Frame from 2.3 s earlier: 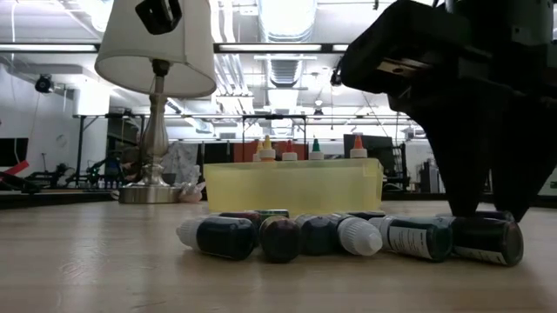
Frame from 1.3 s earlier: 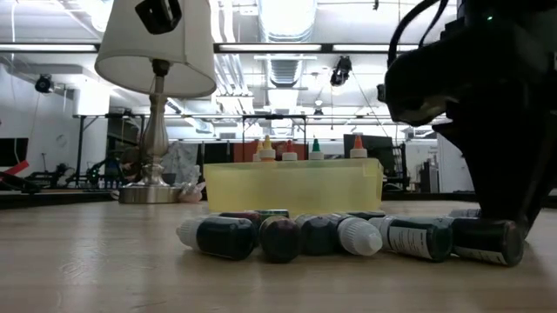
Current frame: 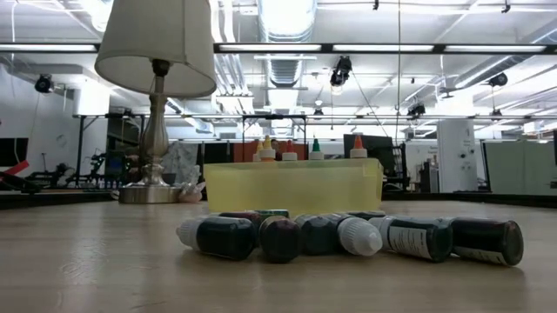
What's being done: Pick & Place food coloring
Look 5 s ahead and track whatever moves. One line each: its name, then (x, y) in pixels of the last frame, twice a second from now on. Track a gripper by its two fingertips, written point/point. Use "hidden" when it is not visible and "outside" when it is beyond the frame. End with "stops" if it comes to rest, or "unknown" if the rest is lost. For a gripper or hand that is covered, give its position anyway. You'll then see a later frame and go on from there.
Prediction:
dark food coloring bottle with white cap: hidden hidden hidden hidden hidden hidden hidden hidden hidden (253, 58) (263, 86)
robot's left gripper: outside outside outside outside outside outside outside outside outside (250, 33)/(251, 28) (264, 94)/(265, 91)

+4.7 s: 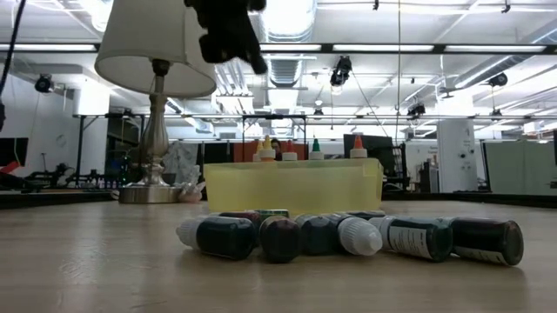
dark food coloring bottle with white cap: (253, 58) (269, 105) (274, 134) (280, 163) (283, 187) (282, 194) (280, 200) stops
robot's left gripper: (256, 60)/(257, 56) (270, 103)/(271, 101) (292, 128)/(293, 128) (289, 165)/(289, 165) (289, 169)/(288, 169) (288, 174)/(287, 174) (291, 173)/(290, 174) (296, 172)/(295, 173) (290, 163)/(290, 162) (293, 71)/(293, 71) outside

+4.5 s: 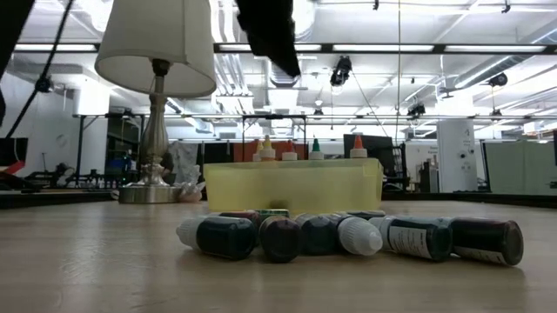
robot's left gripper: (293, 71)/(293, 71) outside outside outside outside outside (179, 6)/(179, 6) outside (159, 7)/(159, 7) (162, 10)/(162, 10) (163, 11)/(163, 11)
robot's right gripper: outside outside outside outside outside outside/(304, 24) outside/(308, 42) (299, 42)/(308, 81) (321, 124)/(326, 154) (352, 200)/(351, 206) (367, 201)/(359, 206)

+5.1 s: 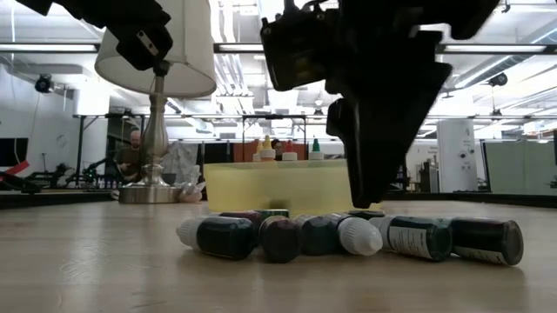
dark purple food coloring bottle: (355, 221) (354, 221) (353, 221) (352, 222) (334, 174) (239, 28) hidden hidden hidden hidden hidden
robot's left gripper: (164, 12)/(164, 12) (165, 12)/(165, 12) (167, 14)/(167, 14) (167, 14)/(167, 14) outside outside outside outside outside outside outside
robot's right gripper: (373, 206)/(362, 209) (380, 227)/(366, 225) (377, 231)/(367, 229) (370, 230)/(366, 229) (356, 173)/(353, 176) (253, 27)/(256, 35) outside outside outside stops

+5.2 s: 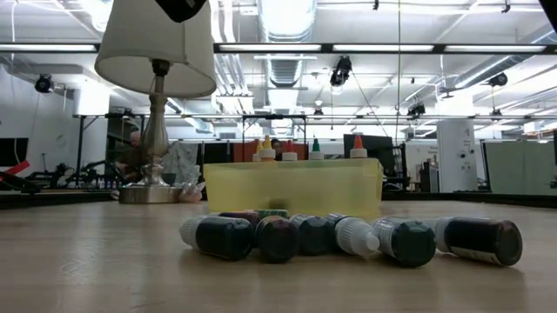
dark purple food coloring bottle: hidden hidden hidden (250, 58) (263, 102) (275, 147) (277, 167) (273, 172) (268, 177) (259, 187) (254, 195)
robot's left gripper: outside outside (220, 7)/(219, 3) (255, 58)/(255, 56) (293, 100)/(294, 99) (286, 159)/(287, 158) (280, 173)/(280, 173) (278, 176)/(276, 176) (272, 177)/(270, 177) (259, 181)/(257, 181) (254, 186)/(251, 185)

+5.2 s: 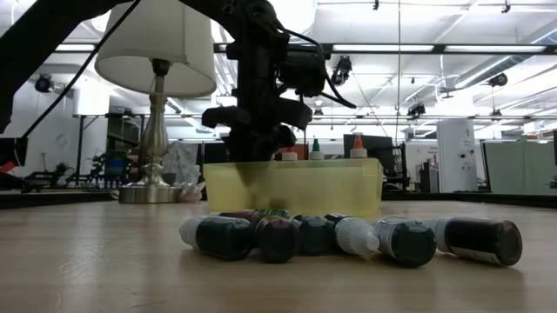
dark green food coloring bottle: (403, 241) (403, 241) (403, 241) (403, 241) (403, 241) (403, 241) (403, 241) (403, 241) (400, 240) (388, 238) (391, 239)
robot's left gripper: (256, 186)/(249, 185) (260, 170)/(252, 169) (255, 122)/(247, 119) (225, 48)/(225, 48) outside (192, 2)/(192, 2) stops
robot's right gripper: outside outside outside outside outside outside/(368, 1) outside/(437, 52) (429, 153)/(462, 173) (432, 241)/(465, 231) (463, 263)/(488, 249) (460, 240)/(468, 237)

